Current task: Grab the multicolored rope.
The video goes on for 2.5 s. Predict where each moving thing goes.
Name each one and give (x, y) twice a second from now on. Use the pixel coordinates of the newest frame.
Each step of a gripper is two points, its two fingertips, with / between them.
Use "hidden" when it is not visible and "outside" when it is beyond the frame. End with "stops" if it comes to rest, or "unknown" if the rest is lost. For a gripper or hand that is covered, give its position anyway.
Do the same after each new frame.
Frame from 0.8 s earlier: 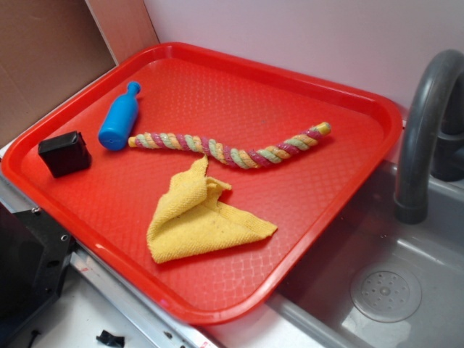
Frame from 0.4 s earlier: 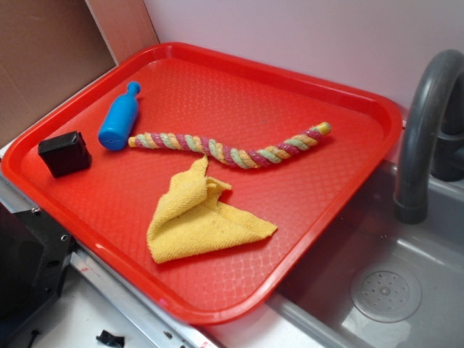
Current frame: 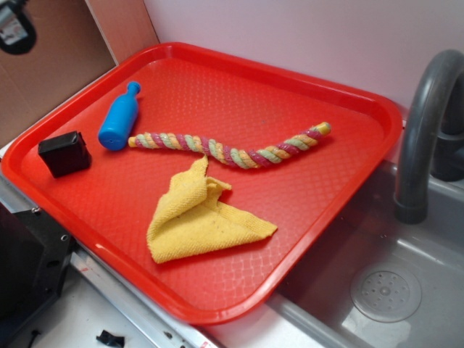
robot's right gripper: (34, 19)/(51, 43) (134, 48)/(121, 80) (174, 88)/(155, 123) (190, 133)/(174, 166) (199, 147)/(187, 174) (196, 153)/(190, 168)

